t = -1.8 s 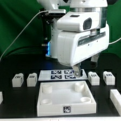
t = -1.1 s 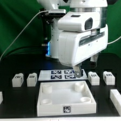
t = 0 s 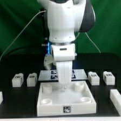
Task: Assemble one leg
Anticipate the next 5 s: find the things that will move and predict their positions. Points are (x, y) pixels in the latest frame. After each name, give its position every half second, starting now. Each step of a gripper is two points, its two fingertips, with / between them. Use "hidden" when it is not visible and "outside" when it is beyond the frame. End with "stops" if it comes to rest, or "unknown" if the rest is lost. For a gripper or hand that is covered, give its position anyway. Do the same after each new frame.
white square tabletop: (66, 98) (66, 98) (64, 97) (68, 99) (76, 102) (85, 106) (89, 106) (90, 106) stops
gripper: (64, 86)/(63, 78) (64, 88)/(64, 83) (64, 86)/(64, 85) (64, 86)/(64, 85) (72, 89)/(72, 88) (82, 93)/(81, 92) (86, 93)/(86, 93) (86, 96)/(85, 90) (87, 98)/(84, 89) (87, 98)/(84, 89) (99, 83)/(107, 76)

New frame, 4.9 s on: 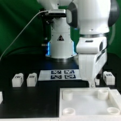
white table leg: (109, 78) (109, 78) (109, 78) (109, 78) (109, 78) (109, 78) (109, 78) (109, 78) (110, 74) (110, 68) (109, 54)
gripper: (95, 86)/(101, 79) (104, 80)/(117, 75) (104, 80)/outside (103, 78)/outside (105, 74)/outside (104, 76)/(120, 75) (103, 78)/(119, 78) (108, 78)/(115, 78) (108, 78)/(115, 78) (109, 67)/(117, 66) (109, 51)/(118, 50)

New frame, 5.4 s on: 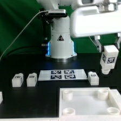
white table leg: (109, 59) (110, 57) (110, 65) (113, 82) (113, 93) (115, 97) stops
gripper: (106, 52)/(115, 51) (103, 48)/(113, 47) (104, 55)/(115, 54) (105, 72)/(116, 70) (106, 83)/(117, 81) (107, 88)/(118, 86) (107, 89)/(118, 87) (101, 90)/outside (100, 90)/outside (100, 84)/outside (101, 84)/outside

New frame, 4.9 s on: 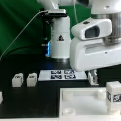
gripper: (100, 83)/outside (102, 87)/outside (107, 91)/outside (107, 92)/outside (107, 95)/outside (111, 94)/outside (105, 92)/(117, 94) (106, 90)/(113, 94) (105, 89)/(115, 96) (103, 88)/outside (99, 94)/outside

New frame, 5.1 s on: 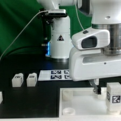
gripper: (99, 94)/outside (107, 92)/(120, 92) (108, 90)/(116, 94) (107, 89)/(117, 95) (104, 90)/outside (102, 95)/outside (109, 93)/outside (109, 91)/(118, 96) (111, 91)/(113, 97) (107, 91)/outside (101, 93)/outside

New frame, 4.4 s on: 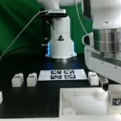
gripper: (110, 91)/outside (102, 93)/outside (104, 94)/outside (108, 93)/(120, 96) (109, 91)/(113, 96) (106, 91)/(118, 100) (100, 93)/outside (101, 94)/outside (109, 93)/outside (111, 91)/(117, 97) (113, 91)/(118, 97)

